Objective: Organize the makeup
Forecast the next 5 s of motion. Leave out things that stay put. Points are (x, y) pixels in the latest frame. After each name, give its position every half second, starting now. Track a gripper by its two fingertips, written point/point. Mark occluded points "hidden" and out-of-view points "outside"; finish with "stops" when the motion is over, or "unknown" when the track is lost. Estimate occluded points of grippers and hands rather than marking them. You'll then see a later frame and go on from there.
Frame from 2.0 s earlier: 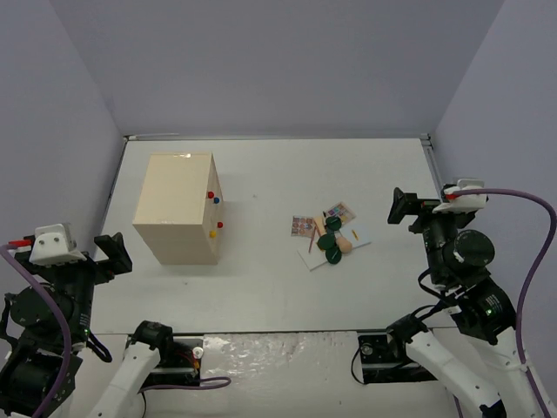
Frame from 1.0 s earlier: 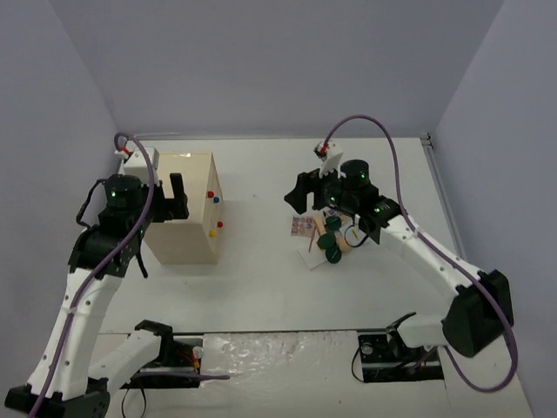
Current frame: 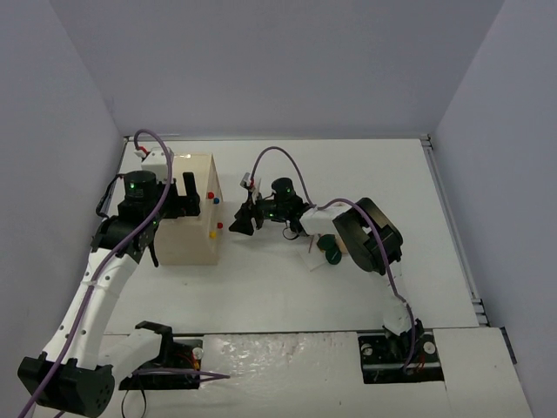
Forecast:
wide drawer with red knob: (198, 225) (198, 225) (198, 225) (199, 225) (201, 225) (221, 225) (233, 225) stops
robot's left gripper: (167, 195)/(198, 196) (167, 195)/(198, 195) (168, 194)/(198, 194) (168, 194)/(199, 194) (168, 194)/(199, 194) (167, 193)/(198, 193) (167, 193)/(198, 193) (167, 193)/(198, 192) (153, 188)/(188, 188) (130, 199)/(167, 196) (131, 202)/(168, 199)
robot's right gripper: (231, 227)/(235, 218) (221, 231)/(224, 221) (219, 233)/(221, 224) (219, 228)/(220, 225) (222, 226)/(222, 224) (244, 224)/(245, 222) (255, 225)/(256, 223) (267, 220)/(275, 206) (284, 225)/(299, 203) (293, 235)/(305, 213) (296, 236)/(304, 217)

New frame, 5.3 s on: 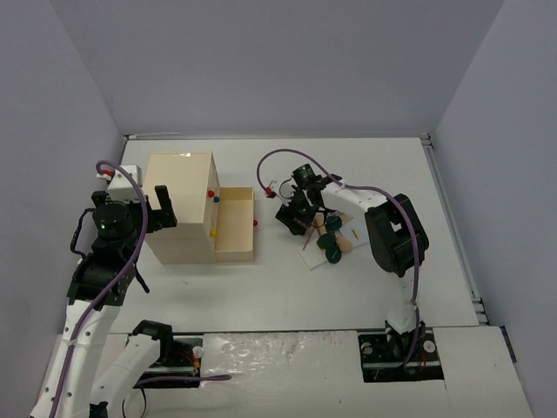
pink-toned eyeshadow palette: (301, 224) (285, 209) (247, 215) (241, 225) (239, 234) stops
multicoloured eyeshadow palette: (340, 215) (340, 215) hidden hidden (340, 215) (340, 215) (340, 215) (340, 213) (344, 212) (344, 204) (309, 197)
robot's right gripper: (295, 232)/(303, 217) (279, 215)/(287, 199) (231, 222)/(234, 203) (238, 233)/(244, 209) (299, 194)/(321, 178) (331, 204)/(356, 196) (329, 213)/(353, 205) (328, 217)/(352, 209) (335, 214)/(356, 209) (334, 207)/(352, 202) (306, 189)/(321, 179)

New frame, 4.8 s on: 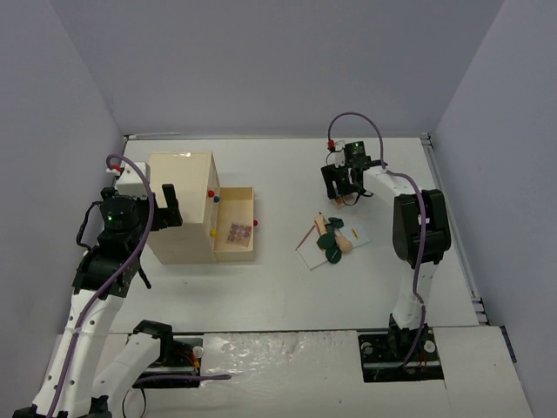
multicoloured eyeshadow palette: (341, 196) (273, 198) (242, 217) (239, 222) stops
white card packet with yellow mark: (354, 235) (354, 235) hidden hidden (354, 235) (354, 235) (354, 234) (354, 232) (355, 226) (339, 203) (272, 202)
robot's right gripper: (330, 197)/(347, 191) (262, 198)/(274, 183) (228, 226)/(234, 209) (238, 218)/(253, 193) (334, 215)/(363, 212) (357, 228)/(385, 232) (344, 234)/(372, 236) (338, 237)/(366, 237) (348, 232)/(371, 233) (342, 208)/(365, 206) (238, 202)/(250, 181)

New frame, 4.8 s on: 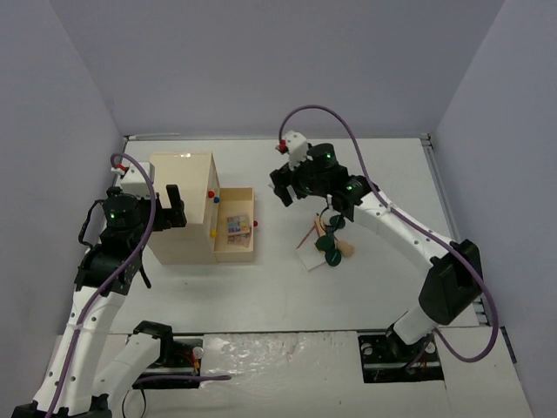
white card packet with yellow mark: (288, 192) (241, 223) (238, 237) (238, 242) stops
white card packet with yellow mark: (312, 255) (312, 255) (312, 255) (312, 255) (312, 255) (312, 255) (309, 256) (302, 254) (263, 216) (246, 221) (241, 229)
thin pink makeup brush: (306, 236) (306, 236) (306, 236) (306, 236) hidden hidden hidden hidden (295, 240) stops
robot's right gripper: (278, 190)/(297, 175) (229, 228)/(236, 207) (232, 235)/(241, 209) (257, 229)/(278, 209) (292, 263)/(318, 253) (298, 257)/(325, 249) (298, 260)/(325, 252) (297, 263)/(317, 256) (268, 229)/(286, 214) (239, 227)/(244, 207) (239, 231)/(244, 204)

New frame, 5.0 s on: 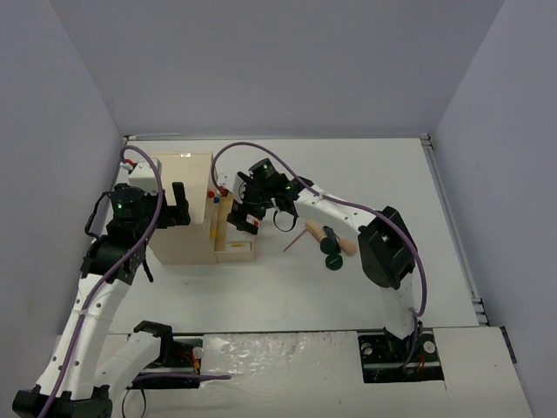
wide drawer with red knob: (234, 225) (234, 225) (234, 225) (233, 225) (218, 226) (202, 225) stops
multicoloured eyeshadow palette: hidden (238, 224) (238, 224) (237, 225) (223, 225) hidden hidden hidden hidden hidden hidden
white card packet with yellow mark: (238, 242) (238, 242) (237, 242) (236, 244) (221, 243) hidden hidden hidden hidden hidden hidden
white card packet with yellow mark: (241, 229) (239, 230) (239, 230) (238, 231) (224, 231) hidden hidden hidden hidden hidden hidden
robot's left gripper: (153, 201)/(187, 201) (138, 162)/(174, 160) (137, 175)/(168, 171) (149, 178)/(179, 174) (153, 178)/(181, 172) (156, 176)/(183, 171) (154, 176)/(182, 169) (150, 176)/(179, 169) (144, 173)/(177, 170) (161, 190)/(193, 191) (161, 189)/(193, 190)
robot's right gripper: (240, 227)/(246, 200) (269, 211)/(285, 192) (266, 233)/(277, 213) (254, 234)/(260, 214) (238, 229)/(242, 207) (222, 223)/(227, 202) (217, 223)/(224, 204) (222, 218)/(229, 198) (219, 207)/(227, 183) (219, 234)/(223, 219) (213, 243)/(216, 228)

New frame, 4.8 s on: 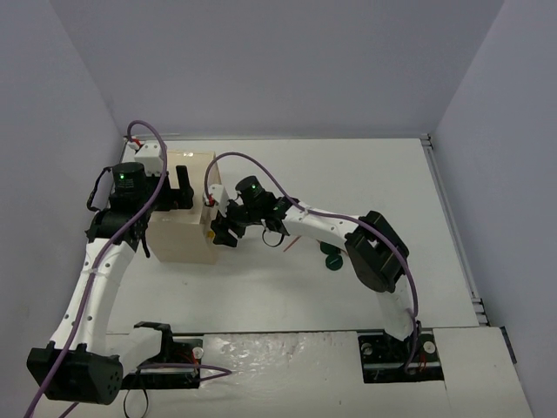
small drawer with yellow knob: (191, 233) (191, 233) (191, 233) (215, 231) (231, 230) stops
round dark green puff: (329, 246) (329, 246) (329, 246) (329, 246) (329, 246) (329, 246) (329, 246) (329, 246) (327, 244) (278, 220) (241, 220)
robot's left gripper: (161, 189)/(193, 190) (161, 189)/(192, 189) (160, 188)/(192, 189) (160, 186)/(191, 187) (160, 185)/(191, 186) (159, 187)/(191, 188) (145, 192)/(179, 192) stops
robot's right gripper: (215, 241)/(219, 226) (211, 239)/(213, 229) (211, 235)/(212, 232) (237, 233)/(238, 230) (254, 231)/(256, 228) (276, 224)/(294, 206) (317, 239)/(337, 233) (321, 242)/(335, 239) (328, 242)/(328, 242) (278, 218)/(278, 218) (237, 218)/(237, 218)

